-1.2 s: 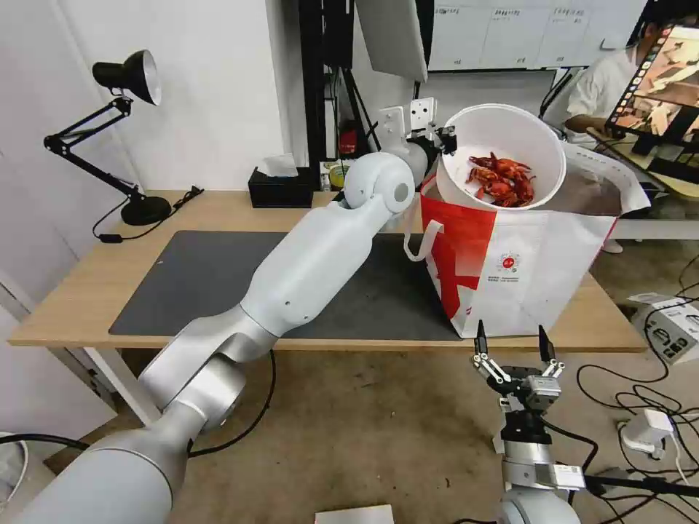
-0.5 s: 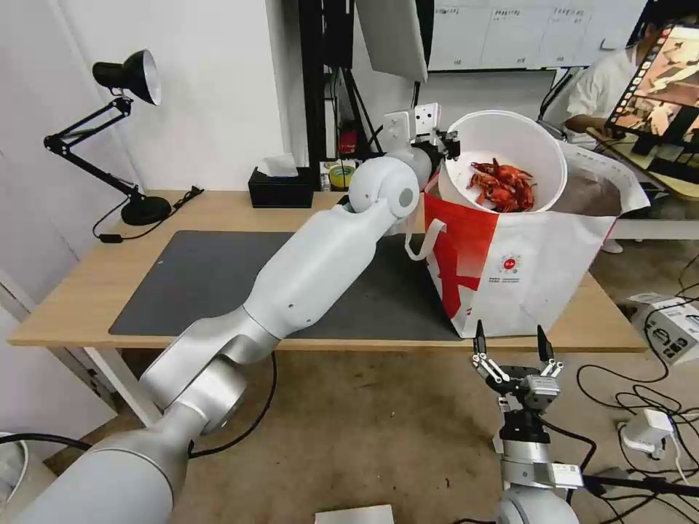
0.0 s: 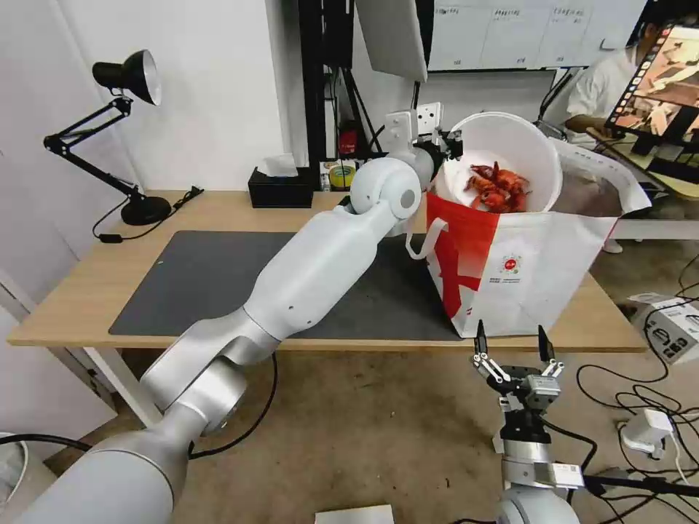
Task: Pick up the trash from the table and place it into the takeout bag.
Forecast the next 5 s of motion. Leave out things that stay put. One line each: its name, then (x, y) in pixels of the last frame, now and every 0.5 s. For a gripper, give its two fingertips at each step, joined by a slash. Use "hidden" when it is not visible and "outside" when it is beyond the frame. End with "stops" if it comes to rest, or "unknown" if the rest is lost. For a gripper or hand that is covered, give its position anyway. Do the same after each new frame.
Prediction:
white plastic bowl with crayfish shells: (500, 171) (495, 198) (490, 225) (488, 236) stops
robot's left gripper: (456, 131)/(463, 130) (443, 133)/(478, 129) (446, 158)/(499, 152) (427, 128)/(481, 121) (348, 93)/(399, 85) (261, 140)/(308, 134) (206, 210)/(251, 203) (202, 271)/(249, 267) (189, 296)/(240, 293) (187, 304)/(238, 300) (187, 303)/(238, 299)
robot's right gripper: (538, 329)/(481, 324) (538, 328)/(481, 323) (539, 329)/(482, 323) (540, 326)/(483, 321) (542, 322)/(484, 318) (537, 316)/(479, 313) (528, 312)/(471, 311) (533, 315)/(475, 313) stops

